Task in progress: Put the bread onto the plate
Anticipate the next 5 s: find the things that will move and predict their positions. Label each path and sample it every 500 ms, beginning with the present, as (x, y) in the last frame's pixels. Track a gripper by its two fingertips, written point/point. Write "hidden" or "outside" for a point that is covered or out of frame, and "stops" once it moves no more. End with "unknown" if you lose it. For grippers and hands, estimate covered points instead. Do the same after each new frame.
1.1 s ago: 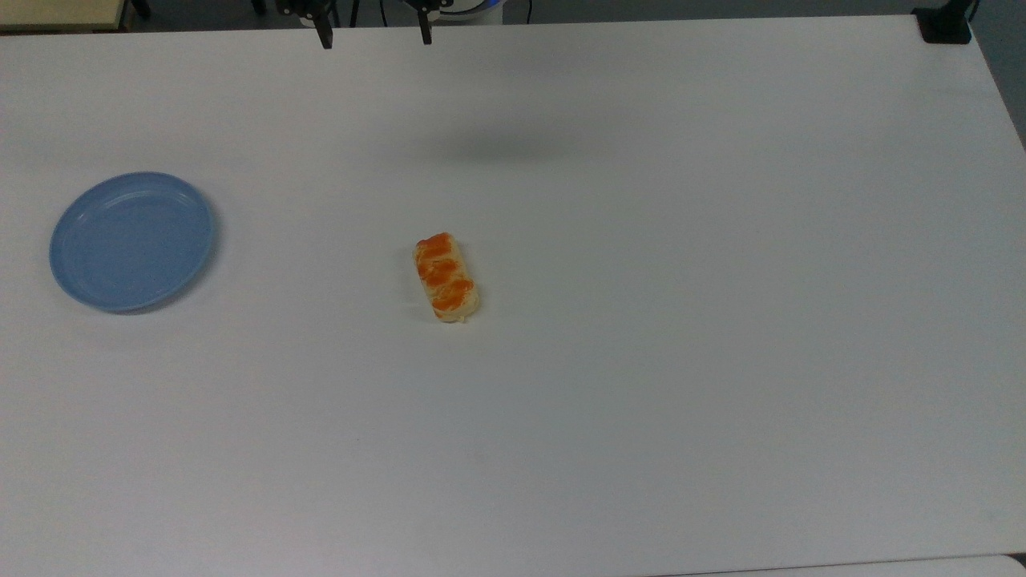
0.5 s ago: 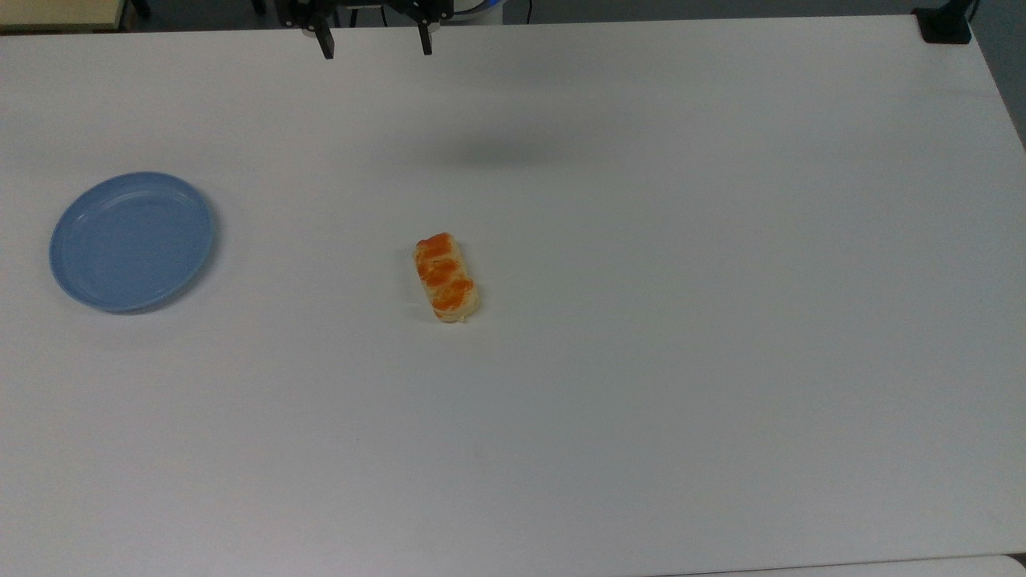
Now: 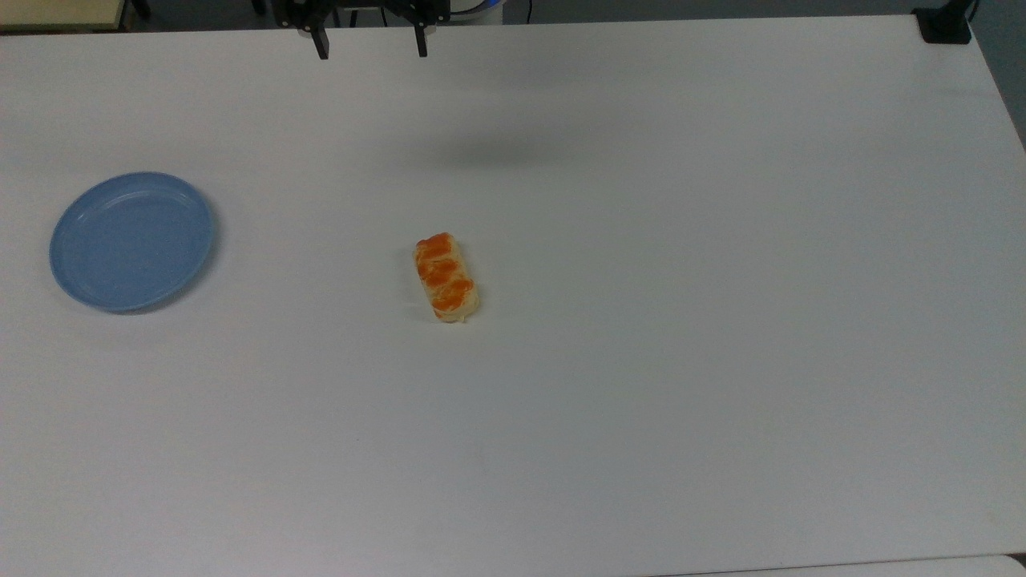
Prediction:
golden bread roll: (446, 277) (446, 277) (446, 277) (446, 277) (446, 277) (447, 279) (339, 248) (184, 213) (124, 216) (117, 227) (109, 226)
black two-finger gripper: (324, 58)/(423, 56) (335, 95)/(432, 89) (384, 185)/(471, 173) (409, 249)/(488, 235) (413, 285)/(486, 271) (427, 285)/(469, 276) (320, 246)/(350, 247) (165, 205)/(194, 212) (106, 208)/(136, 216) (81, 206)/(129, 220) (64, 134)/(144, 159)

